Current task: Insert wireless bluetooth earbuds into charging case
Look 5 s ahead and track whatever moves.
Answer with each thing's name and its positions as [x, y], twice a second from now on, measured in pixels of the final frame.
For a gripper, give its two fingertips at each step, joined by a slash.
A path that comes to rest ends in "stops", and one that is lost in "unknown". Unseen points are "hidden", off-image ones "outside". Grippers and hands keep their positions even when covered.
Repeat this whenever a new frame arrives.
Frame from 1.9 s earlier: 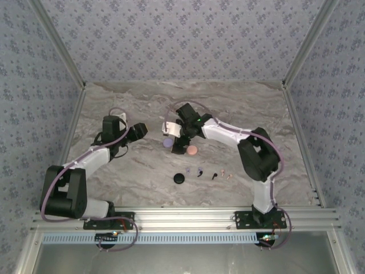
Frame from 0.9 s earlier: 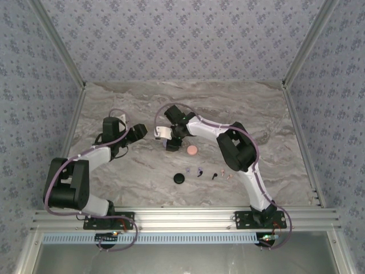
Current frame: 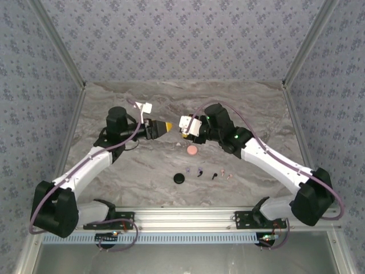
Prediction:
purple round charging case: hidden hidden hidden hidden hidden [189, 130] [183, 133] [176, 136] [170, 138] [168, 140] [167, 140]
robot's left gripper: [167, 123]/[171, 124] [182, 128]/[186, 129] [185, 126]/[186, 127] [185, 125]/[186, 126] [189, 132]/[190, 134] [189, 132]/[190, 134] [186, 136]/[187, 138] [175, 137]/[176, 139] [166, 141]/[168, 144] stops
robot's right gripper: [184, 131]/[186, 121] [185, 131]/[188, 121] [185, 132]/[189, 120] [194, 133]/[204, 113] [194, 132]/[205, 116] [196, 124]/[206, 109] [206, 119]/[221, 106] [207, 141]/[220, 138] [193, 172]/[201, 170] [185, 171]/[192, 170] [185, 171]/[192, 170]

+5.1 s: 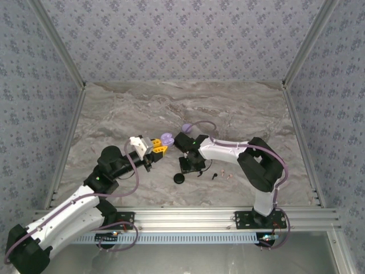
purple round charging case: [167, 140] [167, 140] [172, 141] [182, 142] [182, 142] [181, 142] [181, 142] [181, 140] [180, 139] [172, 137] [170, 138]
purple earbud: hidden hidden hidden [190, 137] [181, 139] [179, 139] [180, 139] [181, 140] [180, 140] [174, 138] [172, 140]
robot's left gripper: [164, 143]/[166, 145] [164, 143]/[166, 145] [169, 143]/[170, 146] [179, 144]/[180, 146] [181, 145]/[182, 148] [180, 144]/[181, 147] [180, 144]/[181, 146] [180, 143]/[181, 146] [178, 140]/[179, 143] [168, 139]/[170, 142] [167, 141]/[169, 144]
robot's right gripper: [186, 171]/[192, 170] [187, 166]/[190, 166] [199, 142]/[202, 141] [192, 137]/[195, 134] [182, 139]/[185, 136] [181, 138]/[183, 135] [181, 139]/[184, 135] [180, 141]/[183, 137] [187, 136]/[202, 120] [202, 149]/[216, 146] [200, 169]/[209, 168]

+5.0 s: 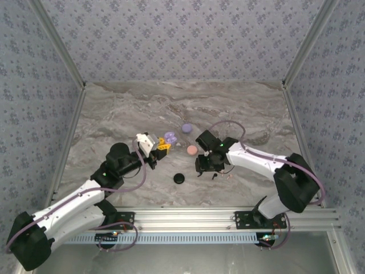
purple round charging case: [170, 138] [170, 138] [170, 138] [171, 138] [175, 140] [183, 141] [187, 140] [188, 139] [188, 139] hidden hidden
purple earbud: [172, 140] [172, 140] [172, 140] [172, 140] [177, 142] [184, 143] [188, 141] hidden hidden hidden hidden
robot's left gripper: [167, 141]/[169, 144] [168, 141]/[169, 143] [167, 141]/[169, 144] [168, 141]/[170, 144] [173, 142]/[174, 144] [183, 144]/[184, 146] [186, 142]/[188, 144] stops
robot's right gripper: [200, 169]/[209, 168] [197, 169]/[205, 168] [197, 170]/[203, 169] [198, 169]/[201, 168] [202, 147]/[205, 146] [197, 133]/[201, 132] [193, 135]/[197, 134] [190, 137]/[194, 136] [190, 136]/[197, 135] [192, 132]/[206, 129] [181, 140]/[189, 136]

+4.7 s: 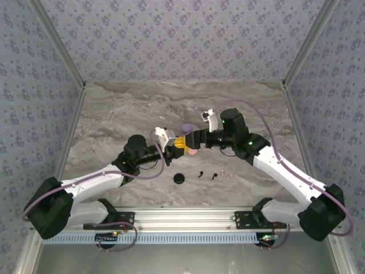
purple round charging case: hidden hidden [192, 138] [187, 135] [169, 125] [168, 129] [166, 133] [165, 136] stops
robot's left gripper: [188, 142]/[189, 144] [189, 141]/[190, 144] [190, 142]/[191, 144] [188, 141]/[189, 143] [162, 125]/[163, 126] [162, 130]/[164, 130] [166, 134]/[168, 134] [156, 132]/[165, 133] [141, 129]/[155, 131] stops
robot's right gripper: [184, 139]/[196, 136] [182, 139]/[190, 135] [185, 141]/[193, 135] [189, 140]/[199, 133] [210, 136]/[227, 133] [213, 139]/[229, 139] [212, 143]/[229, 142] [207, 145]/[225, 143] [186, 143]/[202, 140] [177, 145]/[192, 141] [177, 155]/[193, 150]

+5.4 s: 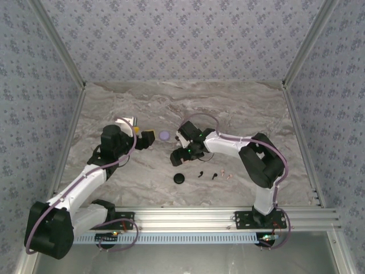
pink round charging case: [185, 158] [180, 164] [178, 167] hidden hidden hidden hidden hidden hidden hidden hidden
robot's left gripper: [139, 128]/[153, 130] [138, 128]/[153, 130] [138, 129]/[153, 131] [135, 128]/[151, 130] [133, 130]/[149, 131] [132, 130]/[149, 131] [145, 124]/[157, 126] [178, 126]/[182, 132] [186, 130]/[189, 133] [190, 131]/[192, 132] [190, 130]/[191, 131]
robot's right gripper: [175, 162]/[190, 157] [170, 169]/[185, 163] [168, 171]/[182, 162] [173, 166]/[179, 149] [177, 169]/[177, 153] [177, 164]/[178, 155] [186, 141]/[190, 132] [190, 132]/[194, 122] [189, 132]/[193, 123] [189, 134]/[193, 125] [190, 136]/[200, 119]

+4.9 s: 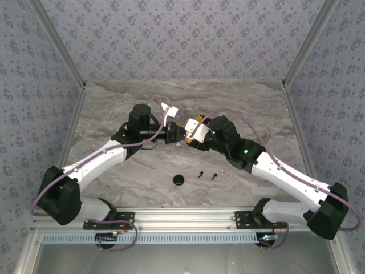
pink round charging case: hidden [189, 132] [189, 133] [188, 135] [187, 137] [186, 138] [185, 137] [186, 137] [188, 138] [191, 139] [192, 140]
pink earbud: [222, 172] [222, 172] [222, 172] [222, 172] [222, 172] [222, 172] hidden hidden hidden [195, 134] [192, 135]
robot's left gripper: [190, 131]/[192, 132] [186, 132]/[187, 134] [188, 135]/[189, 138] [188, 136]/[189, 139] [186, 140]/[188, 143] [184, 140]/[186, 143] [183, 139]/[185, 142] [183, 139]/[185, 142] [184, 139]/[186, 142] [189, 140]/[191, 143] [192, 143]/[193, 146]
robot's right gripper: [189, 135]/[197, 121] [198, 137]/[210, 120] [194, 135]/[204, 121] [196, 126]/[206, 114] [214, 130]/[226, 125] [224, 166]/[233, 166] [221, 171]/[229, 171] [222, 173]/[227, 172] [218, 161]/[222, 160] [205, 133]/[208, 131] [193, 133]/[196, 131]

